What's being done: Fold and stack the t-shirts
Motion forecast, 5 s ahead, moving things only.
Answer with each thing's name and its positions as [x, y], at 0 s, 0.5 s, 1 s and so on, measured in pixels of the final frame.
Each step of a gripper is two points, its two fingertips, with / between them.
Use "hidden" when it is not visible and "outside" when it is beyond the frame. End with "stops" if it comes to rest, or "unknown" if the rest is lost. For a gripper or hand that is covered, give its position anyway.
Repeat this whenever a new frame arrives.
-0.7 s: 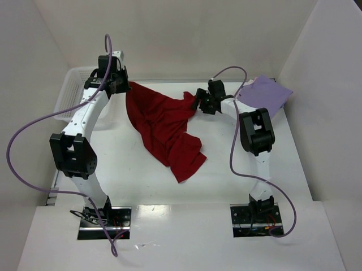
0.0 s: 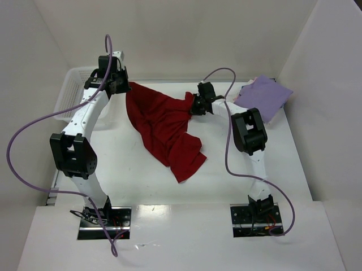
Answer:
red t-shirt: [165, 129] [171, 78] [167, 72] [165, 85] [172, 99] [180, 117] [184, 127] [188, 137] [191, 143] stops
robot's left gripper: [129, 88]/[129, 88] [97, 52]/[97, 52] [76, 36]/[76, 36] [83, 52]/[83, 52] [87, 54]/[87, 54] [112, 109]/[112, 109] [145, 153]/[149, 153] [140, 158]/[155, 157] [154, 169]/[168, 170] [156, 171]/[167, 172] [161, 174]/[161, 174]
robot's right gripper: [190, 113]/[190, 113] [221, 49]/[221, 49] [252, 30]/[252, 30] [241, 61]/[241, 61] [245, 59]/[245, 59] [236, 115]/[236, 115] [233, 116]/[233, 116] stops

